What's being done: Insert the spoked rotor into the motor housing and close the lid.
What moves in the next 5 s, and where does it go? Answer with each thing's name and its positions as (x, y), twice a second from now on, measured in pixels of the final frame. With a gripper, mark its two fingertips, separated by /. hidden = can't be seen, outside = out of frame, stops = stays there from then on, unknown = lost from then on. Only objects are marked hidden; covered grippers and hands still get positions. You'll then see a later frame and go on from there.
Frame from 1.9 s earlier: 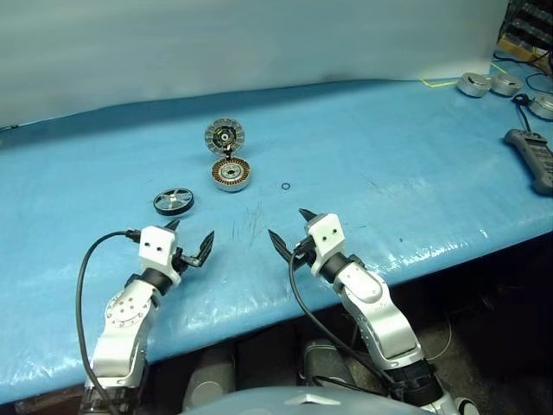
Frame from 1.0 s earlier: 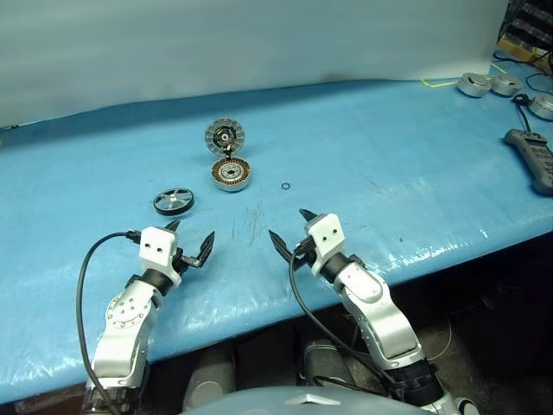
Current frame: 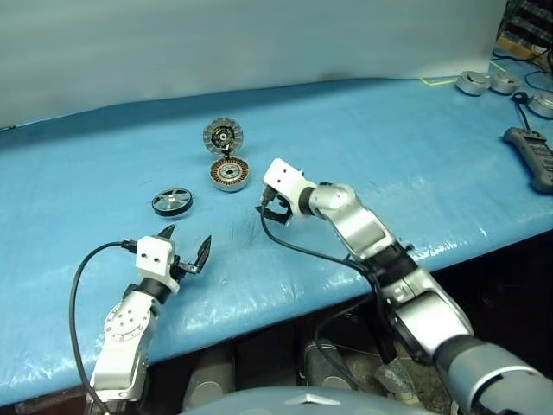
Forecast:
left gripper: (175, 225)/(211, 235) (172, 236)/(210, 245) (172, 238)/(210, 246) (173, 234)/(212, 244) (175, 176)/(210, 190) (206, 164)/(232, 185) (213, 162)/(226, 190) (219, 159)/(220, 195) (229, 157)/(228, 192) (233, 160)/(233, 199) (234, 161)/(234, 200)
right gripper: (255, 207)/(278, 185) (234, 206)/(246, 176) (229, 208)/(238, 177) (219, 199)/(234, 172) (251, 214)/(278, 193) (276, 248)/(309, 231) (270, 249)/(302, 230) (264, 251)/(296, 229) (269, 256)/(301, 234) (274, 259)/(307, 238) (278, 258)/(312, 238)

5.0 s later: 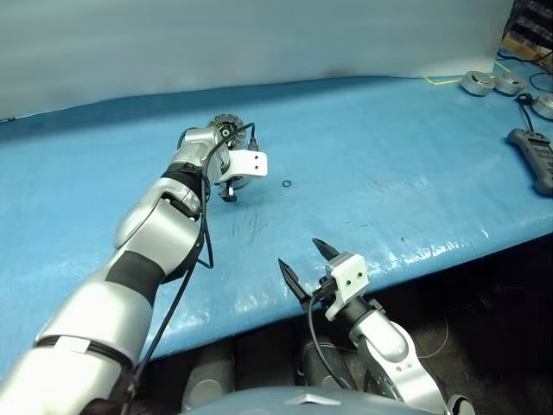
motor housing with copper coils: (232, 172) (232, 175) (225, 183) (213, 200) (214, 221) (213, 237) (215, 255) (217, 256) stops
round ribbed motor lid: (225, 132) (226, 137) (220, 145) (207, 163) (207, 181) (205, 194) (208, 211) (210, 213) stops
left gripper: (234, 161)/(234, 200) (234, 162)/(232, 195) (226, 168)/(222, 199) (213, 186)/(209, 217) (213, 207)/(211, 239) (213, 221)/(209, 256) (215, 239)/(214, 283) (210, 242)/(218, 283) (203, 241)/(221, 276) (188, 238)/(214, 266) (185, 236)/(216, 254)
right gripper: (278, 258)/(312, 238) (281, 250)/(316, 232) (279, 241)/(314, 225) (270, 235)/(303, 219) (270, 234)/(303, 219) (270, 236)/(302, 222) (268, 239)/(300, 223) (269, 234)/(301, 217) (271, 226)/(302, 210) (270, 219)/(302, 202) (273, 204)/(300, 191)

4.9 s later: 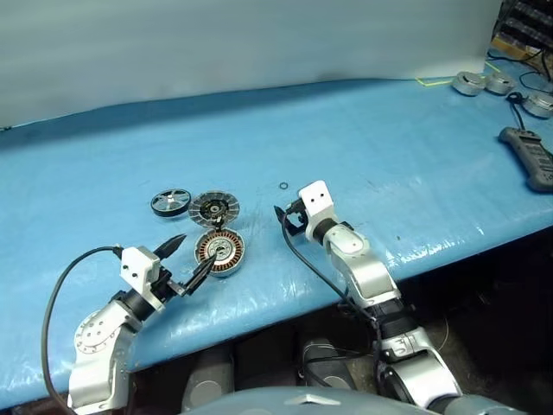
small black ring: (284, 186) (278, 185) hidden hidden (288, 232) (256, 240) (216, 250) stops
left gripper: (186, 234)/(217, 253) (181, 240)/(213, 258) (198, 253)/(229, 278) (206, 258)/(234, 282) (195, 255)/(226, 280) (188, 257)/(220, 281) (183, 261)/(215, 282) (183, 261)/(216, 282) (185, 259)/(218, 280) stops
right gripper: (274, 206)/(302, 192) (271, 199)/(292, 187) (265, 197)/(280, 188) (271, 194)/(277, 189) (277, 228)/(283, 225) (250, 243)/(255, 239) (214, 252)/(217, 248) (208, 254)/(211, 250) (211, 253)/(214, 250) (209, 248)/(211, 245) (209, 249)/(212, 246)

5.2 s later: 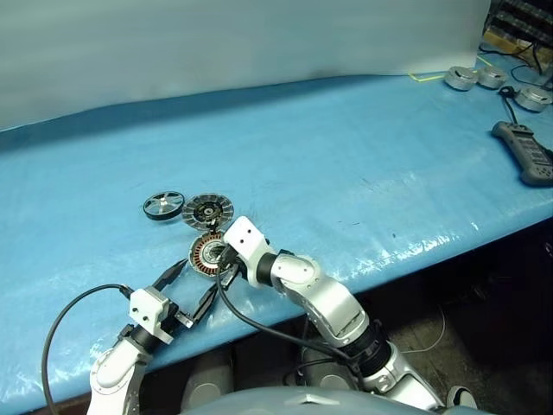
left gripper: (188, 259)/(219, 280) (187, 259)/(219, 280) (187, 259)/(219, 281) (188, 259)/(219, 282) (188, 259)/(219, 283) (188, 261)/(218, 284) (185, 260)/(215, 284) (145, 252)/(181, 265) (144, 227)/(181, 235) (163, 233)/(198, 246) (179, 243)/(209, 267)

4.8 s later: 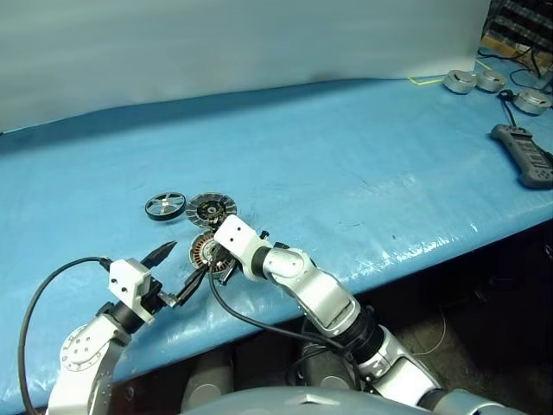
spoked rotor: (164, 206) (164, 206) (164, 206) (164, 206) (164, 206) (164, 206) (164, 205) (163, 206) (162, 209) (164, 213) (167, 219)
left gripper: (176, 242)/(208, 265) (182, 245)/(211, 271) (162, 220)/(194, 239) (141, 195)/(176, 207) (130, 167)/(166, 179) (146, 172)/(168, 195) (155, 175)/(167, 205) (154, 180)/(165, 210) (155, 190)/(163, 220) (160, 196)/(166, 226) (157, 197)/(163, 226)
right gripper: (210, 254)/(213, 251) (209, 253)/(212, 250) (221, 255)/(224, 251) (234, 256)/(236, 253) (240, 255)/(242, 252) (241, 254)/(243, 251) (246, 254)/(248, 251) (255, 257)/(257, 254) (257, 257)/(260, 255) (261, 256)/(263, 253) (262, 256)/(264, 252)

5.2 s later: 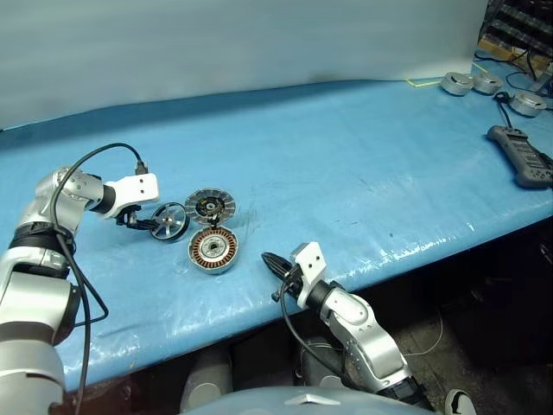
spoked rotor: (169, 221) (174, 223) (172, 221) (172, 219) (173, 219) (174, 219) (173, 220) (170, 224) (165, 228) (171, 231) (203, 238)
left gripper: (154, 196)/(160, 225) (161, 192)/(166, 218) (161, 192)/(161, 219) (177, 192)/(171, 219) (173, 185)/(170, 212) (171, 198)/(164, 224) (173, 209)/(167, 232) (171, 215)/(164, 235) (166, 218)/(161, 236) (172, 220)/(169, 238) (201, 225)/(199, 246)
right gripper: (262, 256)/(264, 252) (260, 254)/(263, 251) (260, 254)/(262, 251) (260, 254)/(262, 251) (262, 253)/(264, 251) (263, 254)/(265, 250) (263, 251)/(265, 249) (261, 256)/(262, 253) (256, 265)/(258, 262) (251, 273)/(253, 269) (243, 274)/(245, 271)

